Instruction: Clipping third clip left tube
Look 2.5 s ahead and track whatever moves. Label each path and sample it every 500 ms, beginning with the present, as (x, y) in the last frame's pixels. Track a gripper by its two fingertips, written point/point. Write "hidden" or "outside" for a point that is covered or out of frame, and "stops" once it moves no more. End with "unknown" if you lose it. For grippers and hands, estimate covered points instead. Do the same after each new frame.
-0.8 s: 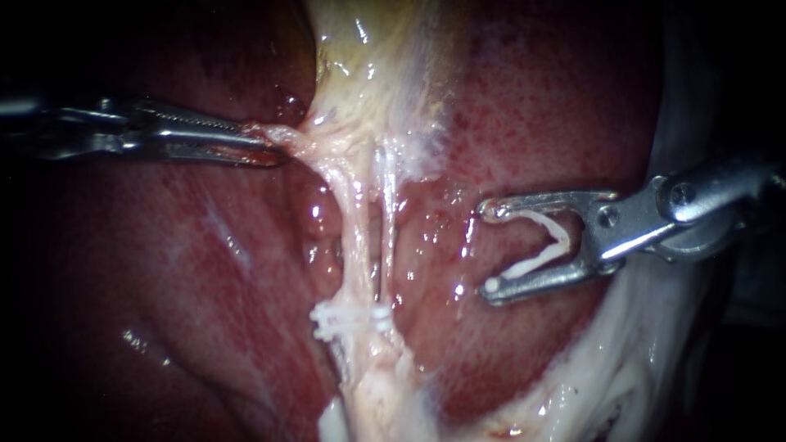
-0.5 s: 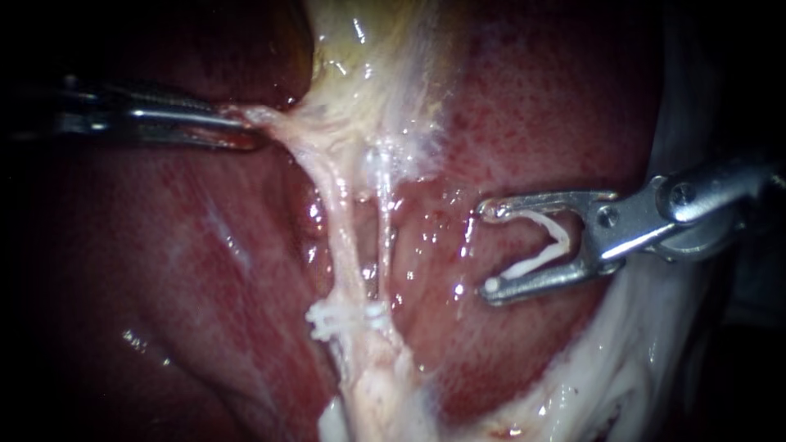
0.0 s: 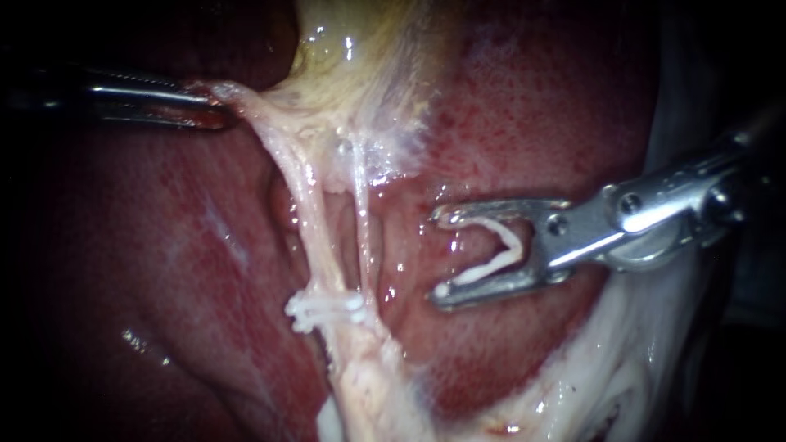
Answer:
white surgical clip: (486, 252) (397, 260) (377, 262) (357, 264) (313, 263) (307, 243)
right gripper: (434, 216)/(434, 297) (356, 228)/(343, 301) (335, 235)/(323, 302) (314, 242)/(303, 303) (268, 238)/(257, 297) (263, 232)/(254, 263)

